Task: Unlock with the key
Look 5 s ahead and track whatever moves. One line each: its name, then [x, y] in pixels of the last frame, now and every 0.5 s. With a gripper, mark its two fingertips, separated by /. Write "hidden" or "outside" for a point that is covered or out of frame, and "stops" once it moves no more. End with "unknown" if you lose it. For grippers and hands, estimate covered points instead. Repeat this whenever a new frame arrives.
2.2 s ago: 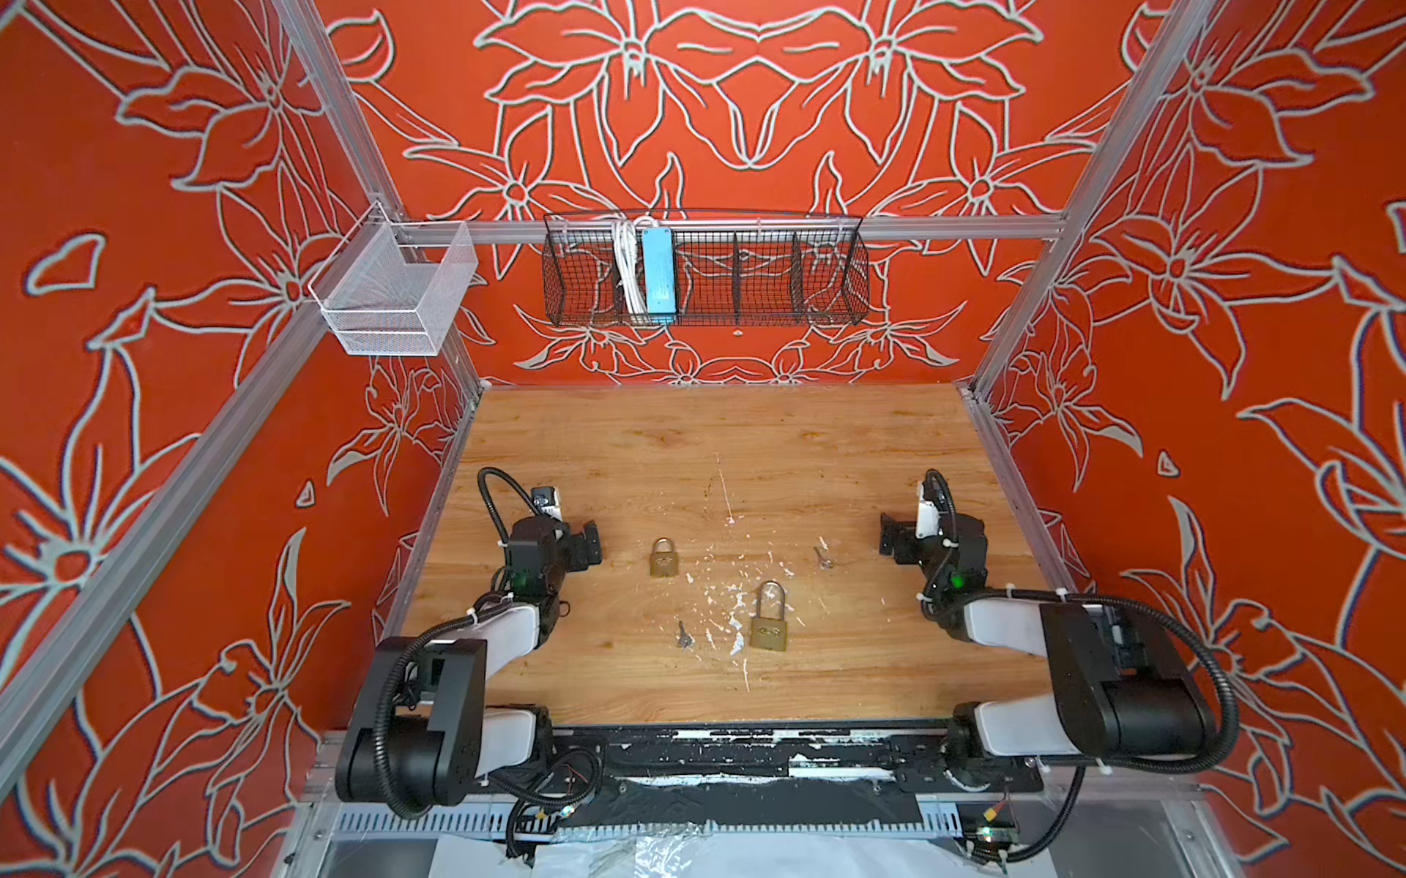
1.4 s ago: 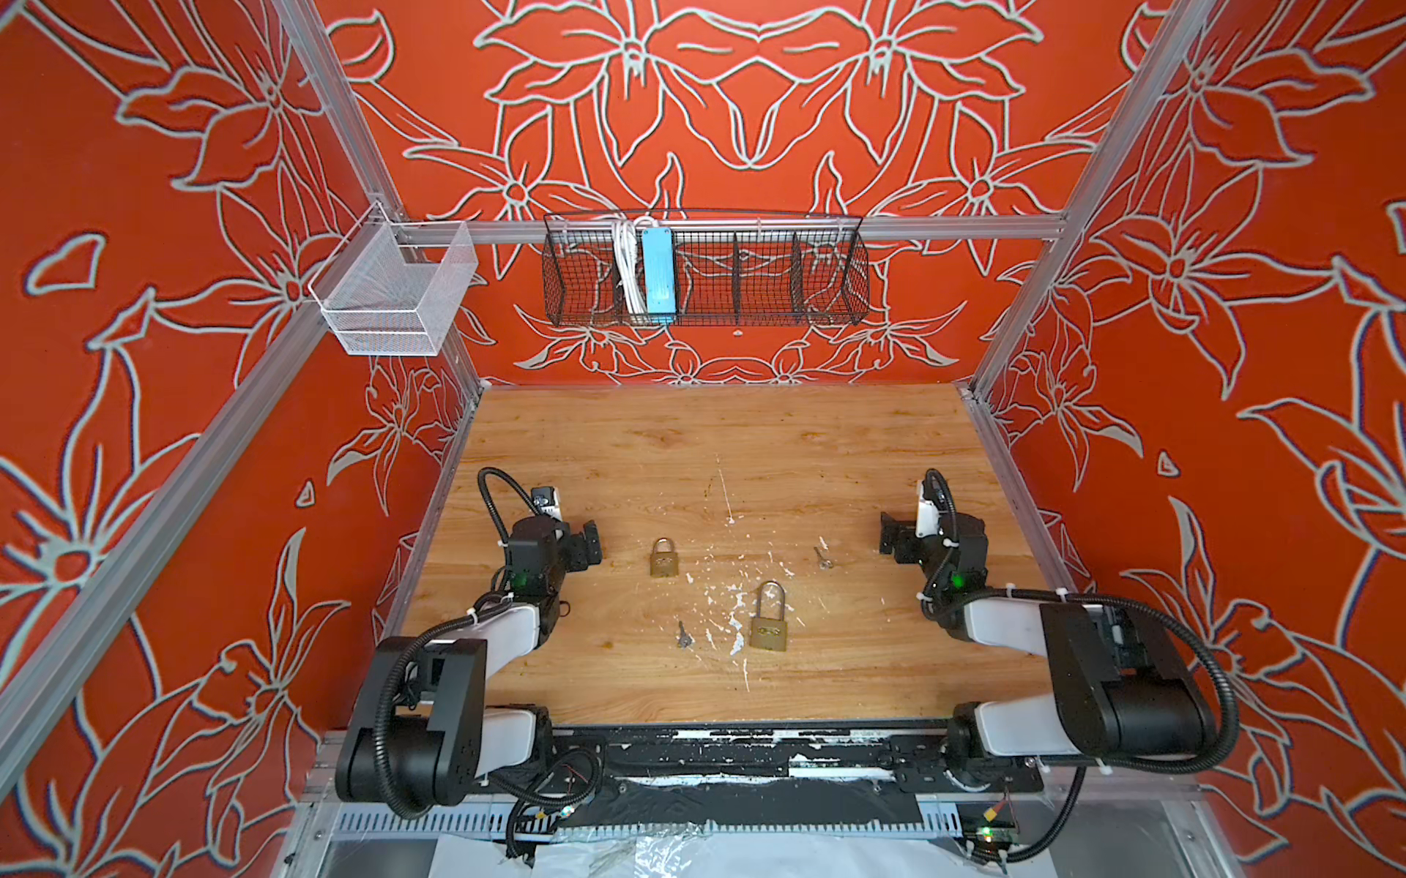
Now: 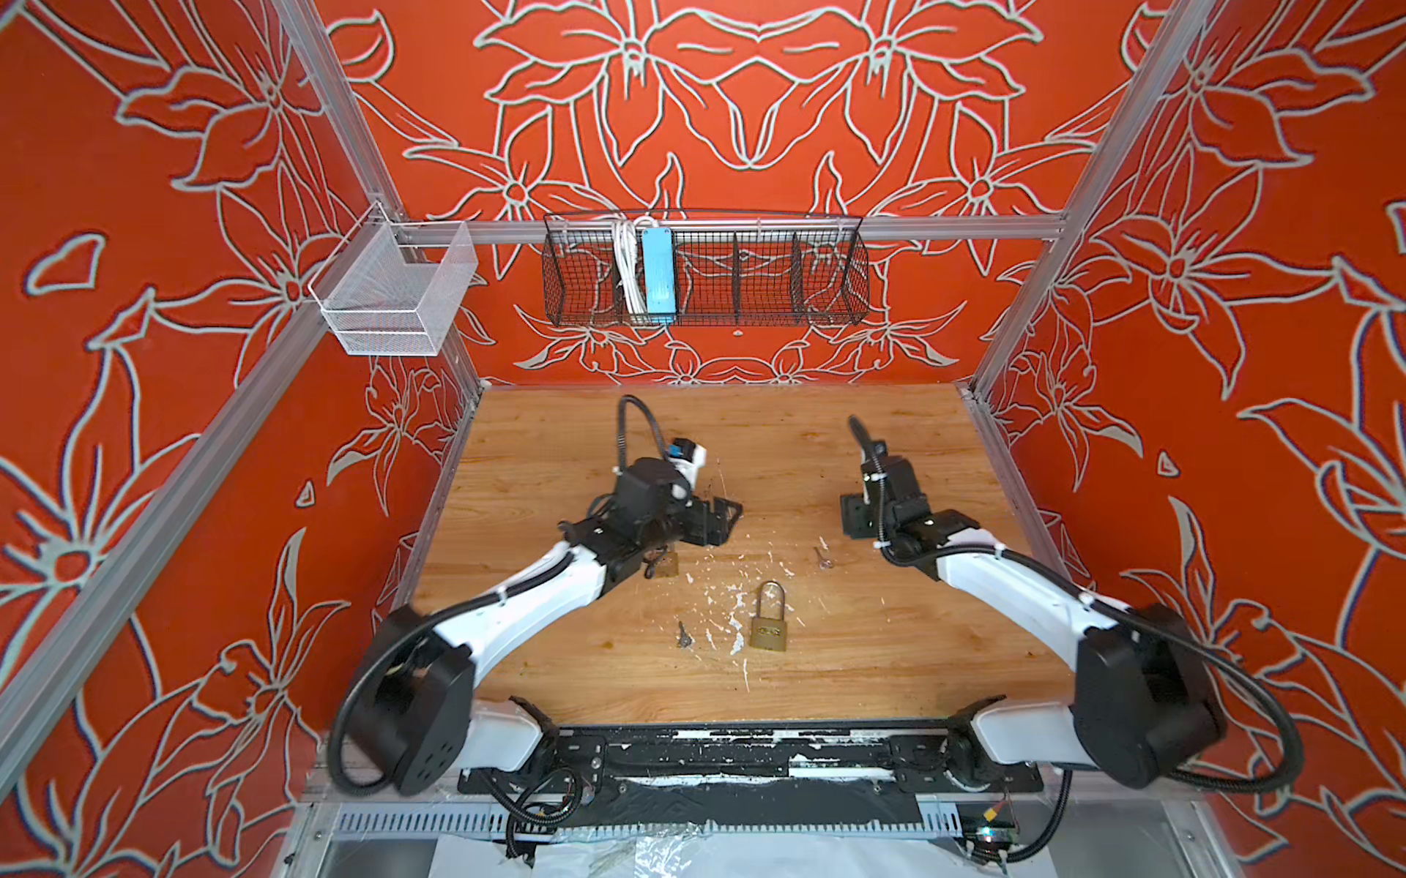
robot's left gripper: [702, 502]/[741, 510] [746, 559]/[771, 573] [748, 555]/[772, 570] [748, 552]/[772, 568] [747, 553]/[771, 564] [752, 559]/[775, 557] [755, 569]/[778, 545] [785, 586]/[795, 544] [807, 559]/[806, 515] [809, 543]/[806, 511] [812, 530]/[810, 517]
robot's right gripper: [850, 505]/[888, 502] [824, 555]/[848, 552] [822, 561]/[838, 558] [823, 562]/[832, 561] [825, 561]/[825, 560] [816, 548]/[817, 548] [803, 545]/[803, 544] stops

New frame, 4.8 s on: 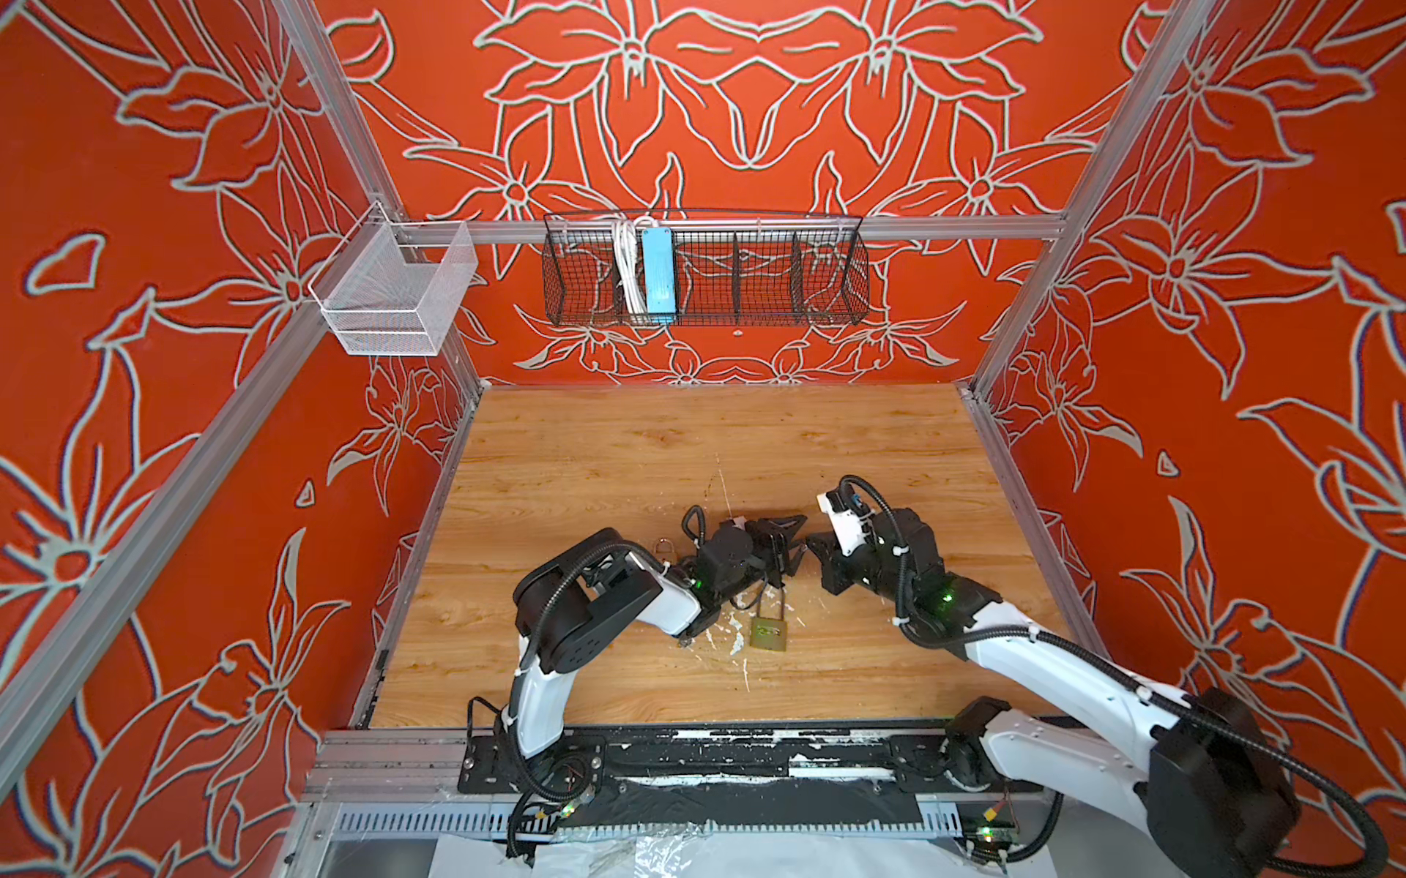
small silver key: [804, 538] [808, 535] [812, 532] [808, 530] [771, 535] [734, 540] [739, 551] [741, 555] [736, 556] stops
robot's left gripper: [808, 539]/[805, 518] [812, 525]/[812, 521] [813, 525]/[813, 522] [813, 522]/[813, 521] [754, 493]/[755, 493] [730, 539]/[731, 539] [737, 550]/[738, 551] stops
robot's right gripper: [806, 540]/[806, 540] [808, 538]/[809, 538] [815, 535]/[816, 534] [819, 535]/[821, 534] [823, 540]/[848, 528] [768, 527]/[789, 511] [747, 560]/[757, 537] [727, 583]/[732, 560] [721, 583]/[723, 564] stops

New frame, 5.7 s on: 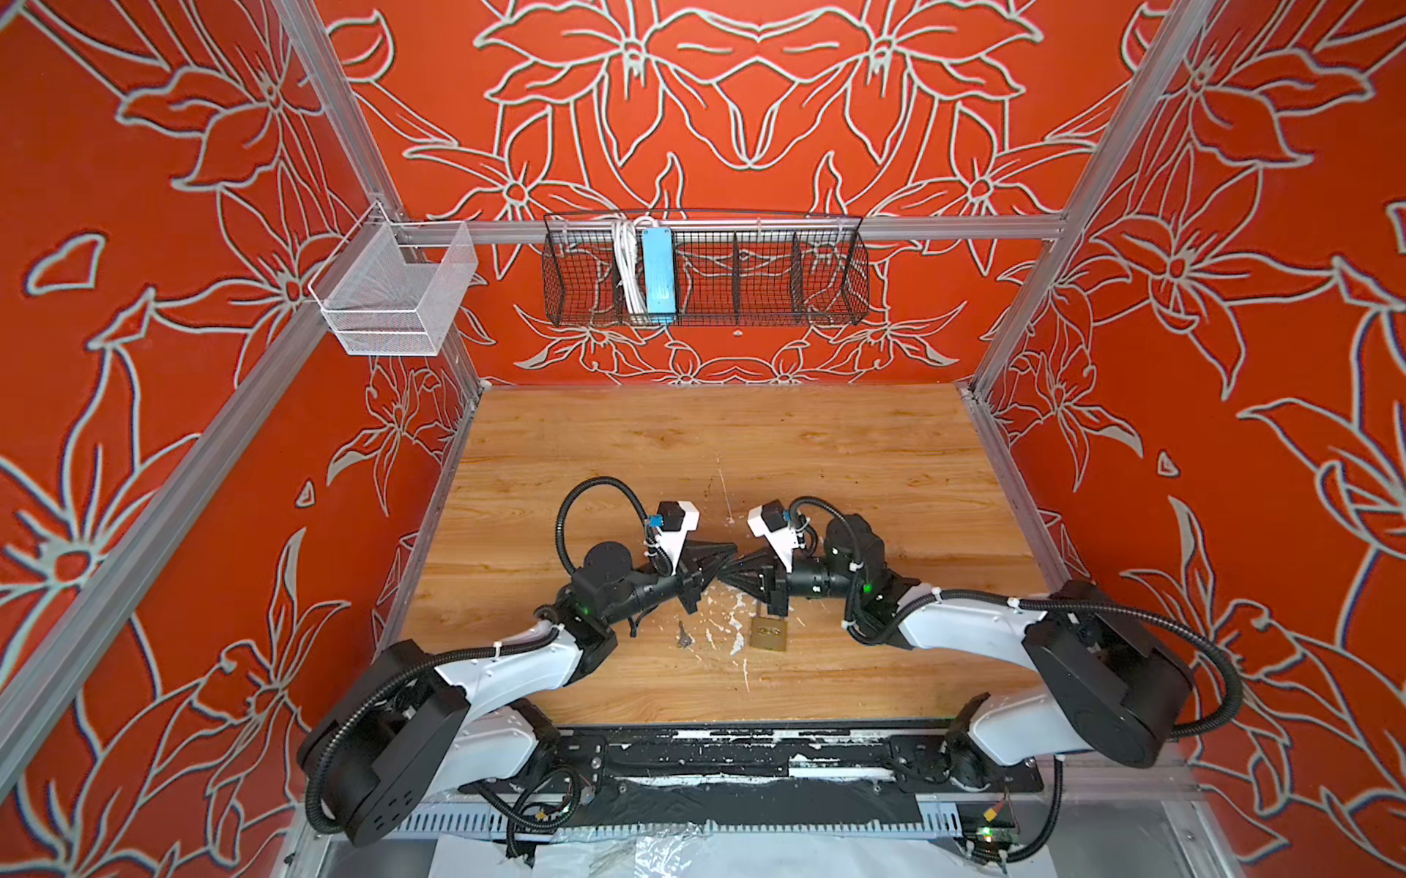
large brass padlock: [769, 619] [769, 619] [769, 619] hidden hidden hidden hidden hidden [699, 525] [711, 530] [715, 529]
small silver key: [725, 566] [735, 548] [844, 541] [874, 556] [874, 560] [874, 560] [874, 560] [841, 526] [808, 512] [777, 534] [756, 542]
robot's left gripper: [735, 548]/[736, 549] [669, 513]/[714, 525] [714, 551]/[769, 556] [733, 613]/[780, 624] [746, 626]/[792, 633] [750, 627]/[781, 631] [735, 605]/[766, 608] [722, 549]/[752, 553] [687, 534]/[710, 528] [705, 534]/[727, 535] [714, 534]/[736, 541]
robot's right gripper: [719, 573]/[720, 572] [739, 553]/[739, 552] [863, 530]/[864, 530] [877, 570]/[878, 570] [878, 570]/[879, 569] [877, 571]/[879, 571] [877, 570]/[879, 570] [858, 559]/[859, 558] [809, 533]/[811, 532] [781, 542]/[781, 542] [756, 554]/[757, 554]

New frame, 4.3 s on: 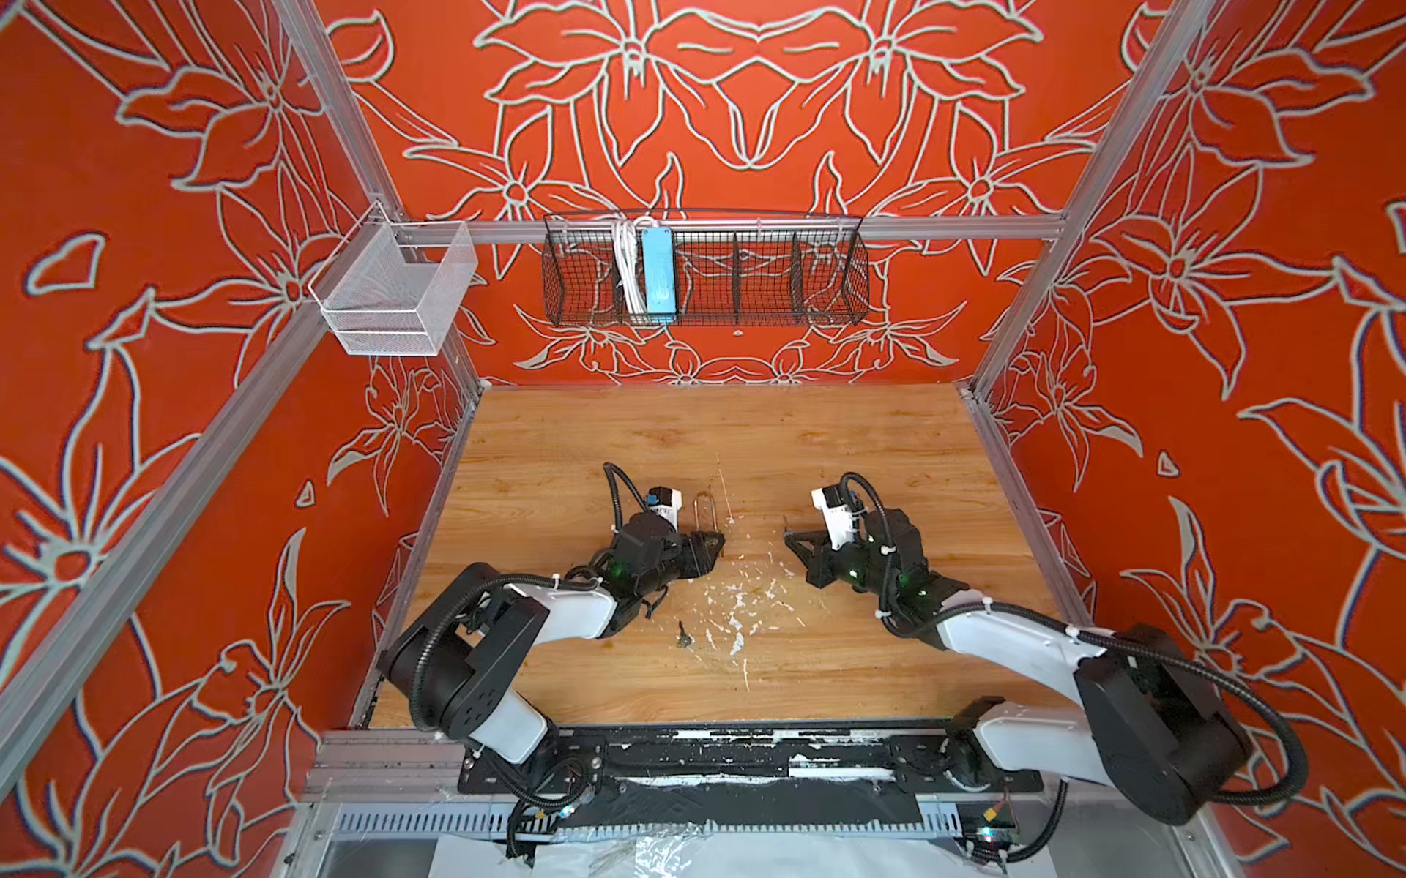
small silver key: [784, 531] [762, 540] [744, 547] [728, 554] [715, 562] [707, 567] [705, 569] [706, 569] [709, 569] [718, 568] [727, 567]
robot's left gripper: [700, 541]/[722, 539] [717, 538]/[738, 545] [697, 529]/[719, 530] [675, 536]/[695, 527] [679, 541]/[698, 530] [681, 542]/[699, 531] [681, 542]/[700, 532] [688, 543]/[707, 534] [690, 543]/[709, 534] [698, 540]/[717, 533] [710, 544]/[730, 541]
robot's right gripper: [786, 540]/[787, 540] [765, 551]/[766, 550] [744, 556]/[745, 556] [722, 568]/[723, 567] [713, 573]/[714, 572] [710, 576]/[710, 575] [709, 576]/[710, 576] [709, 579]/[710, 578] [713, 577]/[714, 576] [720, 573]/[720, 573] [727, 575]/[728, 574]

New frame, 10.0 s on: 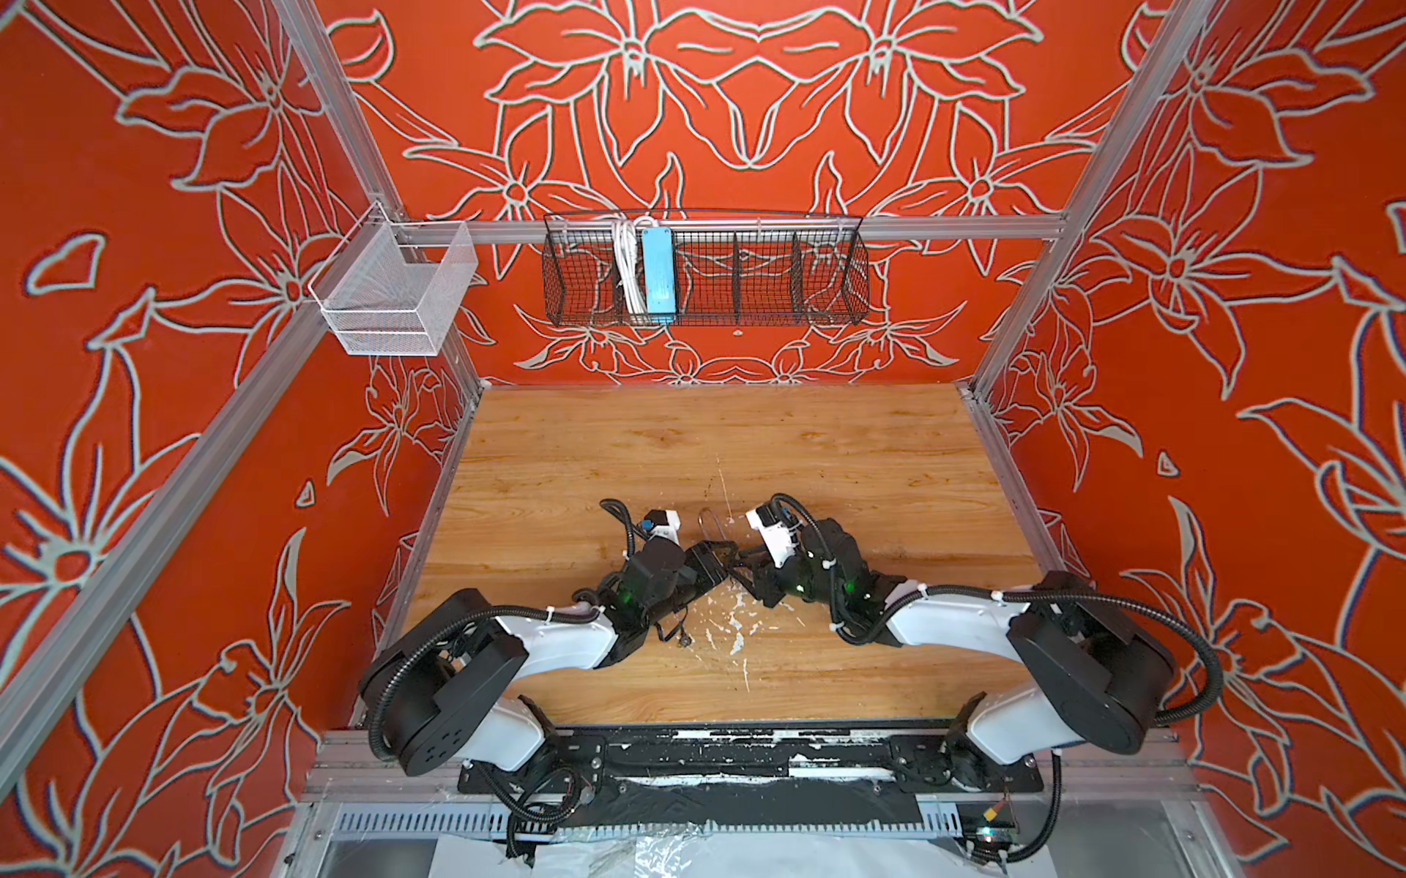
large brass padlock: [718, 542] [719, 540] [723, 540] [734, 537] [745, 524] [750, 517] [748, 520] [745, 522] [738, 529] [730, 530] [721, 531]
small silver key: [734, 569] hidden hidden hidden hidden [770, 550] [767, 553] [764, 555] [758, 558] [748, 559] [738, 561]
robot's left gripper: [718, 560]/[735, 547] [720, 556]/[737, 544] [716, 555]/[740, 541] [693, 541]/[722, 526] [728, 535]/[747, 542] [733, 537]/[749, 546] [742, 534]/[758, 541] [757, 538]/[766, 544] [757, 540]/[760, 543] [737, 537]/[741, 538] [732, 539]/[736, 537]
robot's right gripper: [726, 567]/[737, 557] [730, 562]/[734, 558] [733, 558]/[738, 555] [755, 553]/[759, 552] [765, 547]/[767, 545] [767, 543]/[769, 540] [763, 549]/[764, 547] [761, 551]/[763, 548] [759, 554]/[760, 550] [772, 539]/[788, 527] [732, 571]/[753, 547]

